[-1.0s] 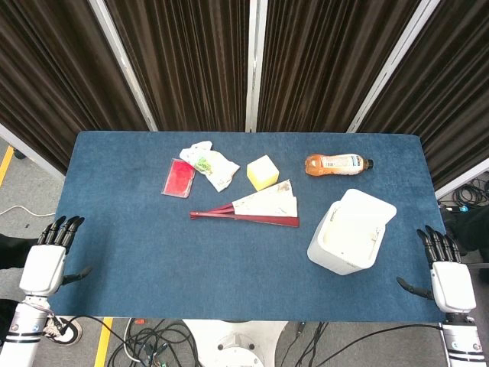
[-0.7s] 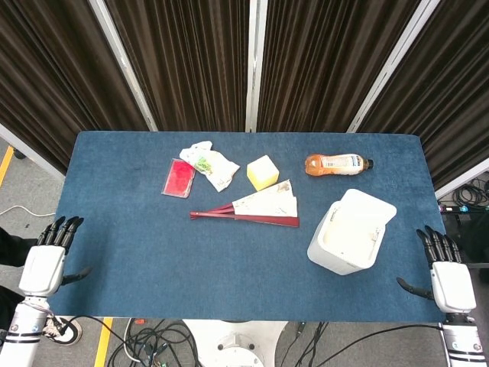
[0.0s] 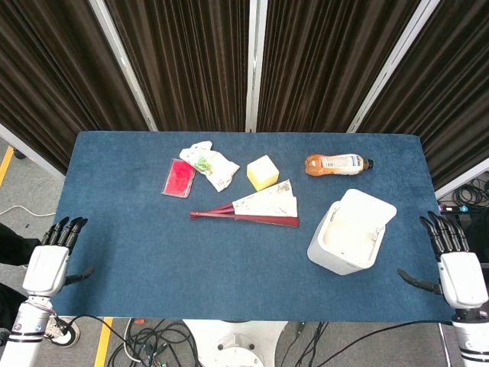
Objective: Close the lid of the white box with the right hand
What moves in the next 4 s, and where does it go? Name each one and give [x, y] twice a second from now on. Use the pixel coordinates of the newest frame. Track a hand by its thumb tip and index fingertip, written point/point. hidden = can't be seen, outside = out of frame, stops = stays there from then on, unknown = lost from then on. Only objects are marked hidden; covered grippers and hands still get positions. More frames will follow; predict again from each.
white box lid: [365, 210] [365, 210] [365, 210] [364, 210] [353, 217] [349, 229] [348, 234] stops
right robot hand: [398, 270]/[420, 217] [379, 250]/[398, 187] [401, 209]/[384, 173] [394, 213]/[374, 187] [381, 229]/[351, 201] [371, 247]/[339, 222] [369, 252]/[337, 227] [374, 255]/[340, 228] [393, 258]/[388, 221]

